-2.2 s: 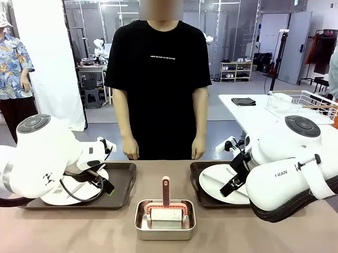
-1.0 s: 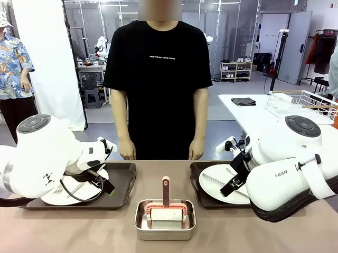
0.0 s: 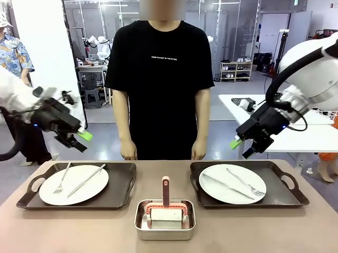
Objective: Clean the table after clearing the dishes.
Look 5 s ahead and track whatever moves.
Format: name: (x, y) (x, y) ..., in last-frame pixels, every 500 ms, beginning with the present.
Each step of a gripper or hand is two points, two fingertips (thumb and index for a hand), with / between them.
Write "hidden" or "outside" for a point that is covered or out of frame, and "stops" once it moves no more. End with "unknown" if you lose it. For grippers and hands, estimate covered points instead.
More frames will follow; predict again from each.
dark brown serving tray: (79, 186) (79, 186) (79, 186) (79, 186) (79, 186) (79, 186) (81, 184) (100, 173) (145, 154) (197, 137) (247, 121)
white round plate: (74, 185) (74, 185) (74, 185) (74, 185) (74, 185) (74, 185) (75, 184) (94, 173) (137, 153) (191, 136) (245, 122)
silver fork: (62, 180) (62, 180) (62, 180) (62, 180) (62, 180) (62, 180) (64, 179) (82, 169) (124, 151) (182, 137) (245, 125)
silver table knife: (86, 181) (86, 181) (86, 181) (86, 181) (86, 181) (86, 181) (87, 180) (103, 170) (144, 151) (194, 134) (242, 120)
hand on the left: (136, 158)/(134, 160) (137, 158)/(134, 160) (136, 158)/(133, 160) (131, 158)/(128, 160) (104, 156)/(99, 159) (67, 157)/(59, 161) (57, 166)/(48, 168) (75, 157)/(66, 159) (111, 143)/(106, 147) (168, 135)/(163, 138) (233, 131)/(226, 132)
hand on the right: (192, 158)/(196, 160) (193, 158)/(196, 160) (192, 158)/(196, 160) (190, 158)/(193, 160) (171, 157)/(175, 160) (143, 159)/(148, 165) (133, 167)/(138, 172) (145, 157)/(150, 163) (176, 139)/(182, 143) (203, 123)/(206, 126) (223, 109)/(219, 113)
robot's left gripper: (91, 142)/(86, 151) (39, 130)/(45, 150) outside outside stops
robot's right gripper: (244, 158)/(231, 149) (270, 148)/(263, 129) (328, 151)/(324, 127) outside stops

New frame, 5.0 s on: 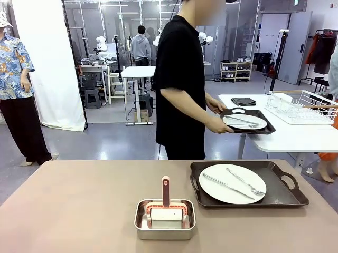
dark brown serving tray: (247, 121) (251, 120) (254, 116) (256, 115) stops
white round plate: (245, 122) (249, 120) (252, 116) (255, 115) stops
silver fork: (245, 125) (249, 123) (253, 119) (256, 118) stops
silver table knife: (242, 120) (246, 118) (250, 115) (253, 114) (255, 114) (255, 114) (255, 114) (255, 114) (254, 112) (253, 102) (251, 92)
dark grey cloth: (243, 101) (243, 101) (243, 101) (243, 101) (243, 101) (243, 101) (244, 97) (251, 87) (255, 94) (254, 91) (253, 88)
hand on the left: (233, 131)/(226, 132) (246, 129)/(239, 130) (249, 125)/(242, 126) (241, 126)/(237, 128) (233, 129)/(229, 131) (227, 133)/(223, 136) (228, 132)/(223, 135) (247, 114)/(243, 118) (260, 97)/(257, 102) (258, 93)/(256, 98) (255, 88)/(256, 93)
hand on the right: (223, 109)/(219, 113) (227, 109)/(223, 112) outside outside (226, 104)/(226, 105) (231, 101)/(235, 100) (239, 93)/(244, 93) (247, 79)/(251, 78) (252, 89)/(256, 90) (247, 87)/(251, 88) (242, 86)/(246, 85)
robot's left gripper: outside outside outside outside (48, 121)/(54, 122) (99, 157)/(108, 140) (134, 196)/(147, 172) (135, 195)/(147, 171) (137, 191)/(149, 168) (152, 182)/(160, 161) (162, 177)/(166, 157)

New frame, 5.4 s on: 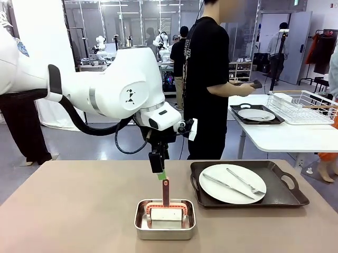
silver table knife: (250, 84) (255, 85) (249, 80) (248, 81) (247, 83) (249, 82) (268, 77) (281, 89) (281, 97) stops
pink lint roller: (166, 204) (166, 204) (166, 204) (166, 204) (166, 204) (166, 204) (166, 204) (166, 204) (166, 204) (169, 193) (162, 179)
dark grey cloth: (252, 85) (262, 87) (253, 81) (249, 84) (245, 87) (243, 90) (249, 95) (251, 97) stops
hand on the left: (253, 84)/(255, 90) (264, 86)/(264, 92) (256, 79)/(257, 85) (253, 81)/(254, 88) (250, 84)/(251, 91) (249, 88)/(249, 94) (252, 93)/(253, 98) (252, 93)/(253, 100) (253, 94)/(253, 101) (255, 97)/(254, 104) (257, 96)/(255, 102)
hand on the right: (238, 85)/(242, 83) (237, 84)/(240, 84) (236, 81)/(239, 79) (239, 81)/(243, 80) (242, 82)/(247, 81) (248, 80)/(252, 81) (267, 73)/(265, 78) (276, 80)/(275, 83) (261, 89)/(264, 88) (249, 106)/(252, 108) (248, 108)/(251, 110)
robot's left gripper: (163, 178)/(167, 159) (164, 184)/(165, 166) (166, 192)/(166, 173) (167, 196)/(167, 177) (166, 196)/(166, 179) (166, 194)/(166, 183) (167, 188)/(167, 188) (168, 189)/(168, 187) (168, 191)/(168, 186) (168, 190)/(168, 185) (150, 135)/(149, 133)

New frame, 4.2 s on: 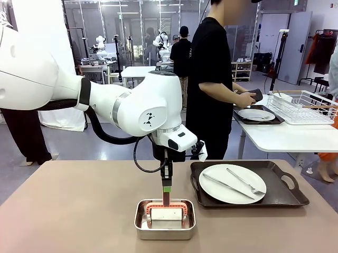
silver fork: (257, 118) (257, 118) (256, 107) (254, 96) (252, 85) (255, 86) (247, 86) (243, 84) (257, 76) (279, 79) (283, 92)
pink lint roller: (166, 204) (170, 186) (156, 174) (142, 161) (128, 149) (127, 157) (121, 168) (117, 176) (114, 178) (106, 178) (96, 177)
dark grey cloth: (252, 96) (250, 101) (253, 96) (256, 91) (259, 86) (264, 90) (249, 90) (240, 90) (247, 95) (252, 102) (252, 101)
hand on the left: (255, 94)/(255, 101) (256, 99)/(253, 105) (258, 94)/(256, 100) (260, 90)/(259, 96) (262, 86)/(262, 91) (267, 87)/(266, 95) (254, 87)/(253, 94) (248, 86)/(246, 93) (252, 92)/(251, 98) (254, 98)/(254, 105) (257, 97)/(255, 105)
hand on the right: (248, 93)/(251, 95) (249, 114)/(253, 116) (247, 104)/(250, 106) (244, 93)/(248, 95) (241, 83)/(245, 84) (241, 82)/(245, 84) (239, 82)/(243, 83) (242, 81)/(246, 82) (258, 72)/(259, 75) (279, 70)/(278, 76) (260, 85)/(262, 88)
robot's left gripper: (168, 191)/(168, 186) (169, 175)/(169, 171) (133, 128)/(130, 127) (120, 134)/(116, 135) (122, 135)/(117, 136) (121, 143)/(116, 144) (114, 154)/(109, 155) (110, 163)/(105, 165) (107, 165)/(103, 166) (99, 164)/(94, 166) (87, 164)/(82, 165)

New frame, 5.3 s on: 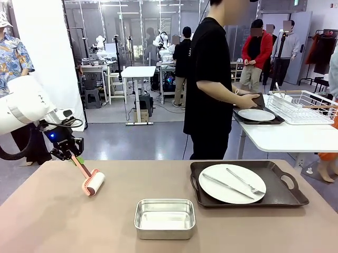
white round plate: (256, 115) (257, 115) (255, 107) (252, 99) (252, 95) (253, 93) (252, 98) (251, 90) (287, 61) (309, 78) (314, 94)
pink lint roller: (89, 177) (74, 175) (55, 174) (38, 173) (33, 158) (31, 136) (31, 135) (31, 135) (34, 132) (58, 123) (93, 120)
dark grey cloth: (252, 101) (252, 98) (253, 98) (249, 97) (244, 97) (247, 98) (256, 97) (249, 103) (245, 104) stops
hand on the left: (259, 96)/(256, 105) (262, 95)/(258, 103) (260, 96)/(259, 103) (255, 95)/(253, 100) (251, 94)/(247, 97) (251, 94)/(249, 97) (261, 95)/(263, 99) (255, 98)/(255, 103) (253, 101)/(250, 107) (251, 104)/(248, 109) (251, 104)/(248, 109)
hand on the right: (248, 93)/(252, 95) (246, 107)/(243, 108) (242, 104)/(238, 106) (237, 97)/(235, 100) (238, 91)/(235, 95) (239, 87)/(236, 92) (236, 94)/(235, 98) (237, 84)/(234, 90) (271, 65)/(269, 67) (297, 71)/(299, 65) (311, 79)/(318, 74)
robot's left gripper: (80, 164)/(75, 165) (67, 162)/(63, 164) (48, 160)/(43, 161) (34, 159)/(28, 159) (34, 157)/(28, 157) (26, 117)/(19, 117) (27, 121)/(21, 121) (27, 120)/(21, 120) (27, 120)/(21, 120) (53, 102)/(48, 100) (84, 100)/(82, 97)

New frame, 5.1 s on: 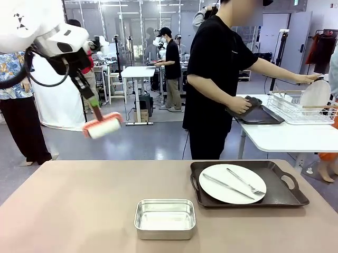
pink lint roller: (100, 119) (131, 143) (142, 159) (143, 163) (148, 175) (156, 193) (161, 200) (163, 204) stops
dark grey cloth: (245, 106) (248, 104) (248, 91) (242, 91) (240, 95) (241, 102) stops
hand on the left: (251, 104)/(248, 109) (254, 99)/(253, 105) (253, 88)/(254, 94) (246, 90)/(247, 95) (241, 95)/(241, 99) (232, 112)/(228, 116) (220, 128)/(215, 132) (218, 126)/(214, 129) (208, 128)/(203, 132) outside (119, 144)/(116, 147)
hand on the right: (314, 81)/(322, 75) (288, 76)/(297, 74) (245, 86)/(248, 87) (238, 85)/(241, 87) (234, 88)/(237, 91) (236, 95)/(239, 96) (235, 96)/(239, 94) (228, 102)/(231, 101) (211, 115)/(212, 121) (198, 128)/(200, 135) (195, 139)/(198, 143)
robot's left gripper: (93, 102)/(91, 99) (126, 125)/(127, 121) (140, 140)/(141, 136) (141, 141)/(142, 136) (146, 157)/(147, 152) (156, 175)/(157, 171) (163, 184)/(164, 179) (165, 188)/(166, 183) stops

